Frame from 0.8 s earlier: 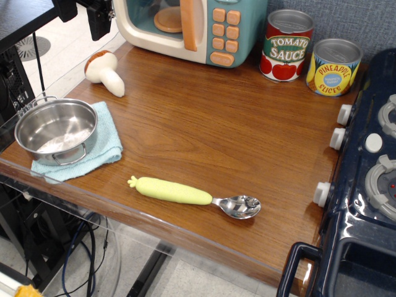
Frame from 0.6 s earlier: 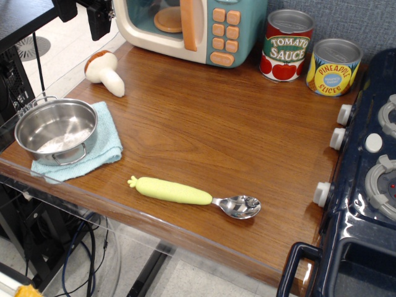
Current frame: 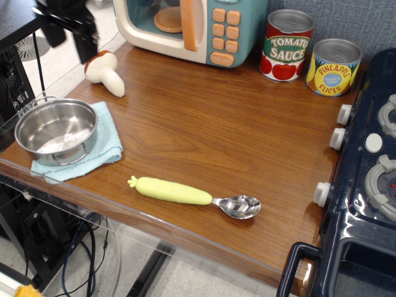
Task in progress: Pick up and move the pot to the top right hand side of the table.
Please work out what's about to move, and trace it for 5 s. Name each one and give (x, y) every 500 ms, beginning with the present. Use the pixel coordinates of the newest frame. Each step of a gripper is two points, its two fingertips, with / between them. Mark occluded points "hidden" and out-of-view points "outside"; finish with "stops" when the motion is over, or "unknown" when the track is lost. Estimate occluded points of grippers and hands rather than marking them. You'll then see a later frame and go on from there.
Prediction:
stainless steel pot: (57, 131) (57, 131) (57, 131) (57, 131) (58, 131) (74, 121) (100, 104) (136, 90) (215, 86) (262, 91) (288, 103)
black robot gripper: (56, 46)/(87, 62) (19, 67)/(51, 84) (7, 98)/(41, 116) (2, 120)/(38, 136) (10, 132)/(36, 143) (32, 125)/(45, 129) (58, 105)/(67, 109) (94, 89)/(100, 91) (173, 84)/(181, 85) (220, 87)/(229, 89) (247, 97)/(256, 98)

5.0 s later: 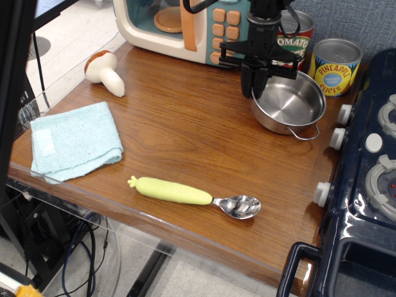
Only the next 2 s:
black robot gripper: (247, 97)/(256, 98) (236, 105)/(264, 111) (224, 100)/(264, 111) (217, 78)/(257, 90) (212, 65)/(253, 77)

